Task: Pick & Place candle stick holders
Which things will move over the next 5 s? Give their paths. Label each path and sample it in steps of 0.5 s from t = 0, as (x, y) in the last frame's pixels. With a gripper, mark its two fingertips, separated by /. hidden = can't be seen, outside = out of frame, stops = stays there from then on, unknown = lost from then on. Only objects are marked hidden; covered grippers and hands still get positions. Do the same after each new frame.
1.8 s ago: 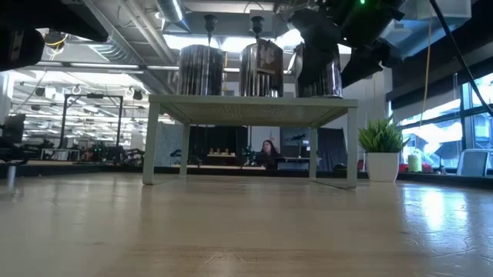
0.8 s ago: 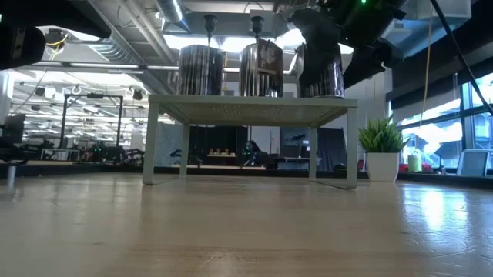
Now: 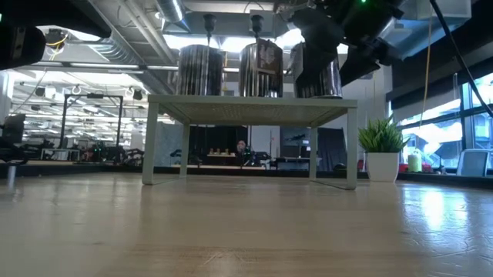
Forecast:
silver ribbed candle holder with tag: (317, 70) (310, 67) (305, 66) (308, 68) (315, 70) stops
robot's left gripper: (107, 36)/(107, 35) (111, 30)/(111, 29) (108, 25)/(108, 24) (106, 21)/(106, 21) (106, 21)/(106, 21) (108, 21)/(108, 20) (108, 20)/(108, 20) (110, 17)/(110, 17) (111, 13)/(111, 12) stops
robot's right gripper: (302, 86)/(332, 90) (300, 86)/(329, 90) (289, 80)/(316, 88) (290, 85)/(319, 91) (300, 90)/(331, 95) (300, 91)/(332, 96) (300, 91)/(332, 98) (301, 92)/(332, 97) (301, 90)/(333, 96) (312, 94)/(345, 98) (322, 38)/(350, 60)

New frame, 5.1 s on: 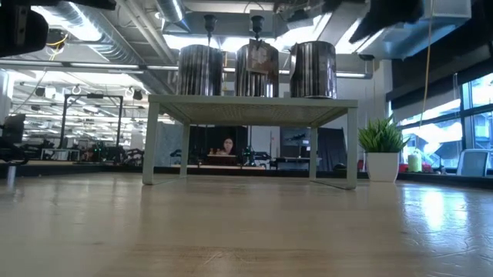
robot's left gripper: (112, 9)/(112, 9) outside outside outside outside outside outside outside outside stops
robot's right gripper: (324, 16)/(349, 45) outside outside outside outside outside (326, 24)/(331, 27) (318, 31)/(330, 38) (319, 45)/(329, 50) (321, 48)/(332, 53) (323, 51)/(329, 53)

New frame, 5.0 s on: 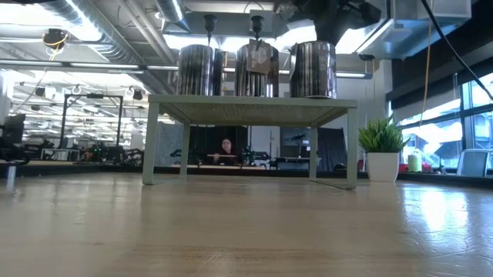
robot's right gripper: (323, 51)/(329, 53) (322, 52)/(329, 54) (329, 59)/(335, 61) (328, 60)/(334, 62) (328, 61)/(334, 63) stops

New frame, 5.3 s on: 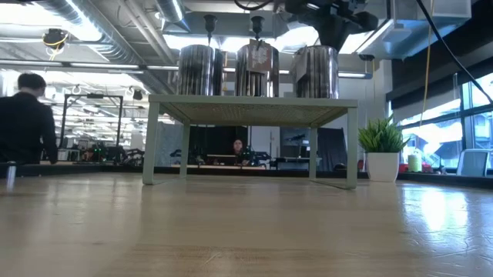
robot's right gripper: (328, 64)/(330, 64) (329, 64)/(329, 64) (328, 65)/(328, 65) (325, 64)/(325, 64) (325, 63)/(325, 63) (323, 63)/(323, 63) stops

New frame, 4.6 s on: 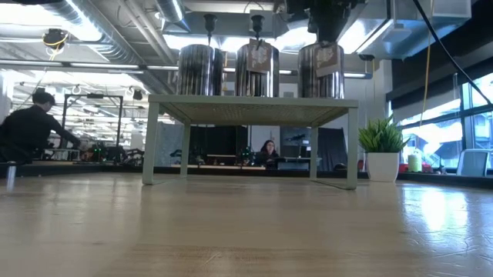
robot's right gripper: (321, 63)/(321, 63) (321, 63)/(320, 63) (308, 38)/(308, 39) outside outside outside outside outside outside outside outside

